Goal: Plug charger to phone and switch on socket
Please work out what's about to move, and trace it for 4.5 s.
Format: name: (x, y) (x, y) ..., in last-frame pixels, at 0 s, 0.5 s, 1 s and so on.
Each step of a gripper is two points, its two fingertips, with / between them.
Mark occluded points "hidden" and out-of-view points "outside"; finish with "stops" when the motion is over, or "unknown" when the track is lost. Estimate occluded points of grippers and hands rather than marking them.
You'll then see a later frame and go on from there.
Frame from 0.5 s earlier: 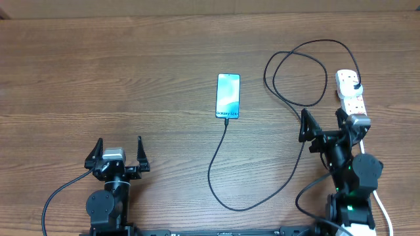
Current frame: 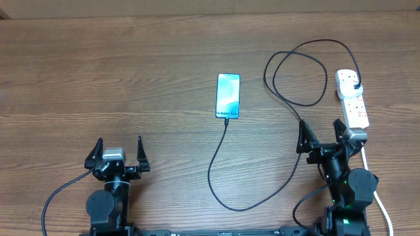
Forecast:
robot's right gripper: (303, 122)/(334, 121) (301, 128)/(333, 126) (301, 132)/(334, 131) stops

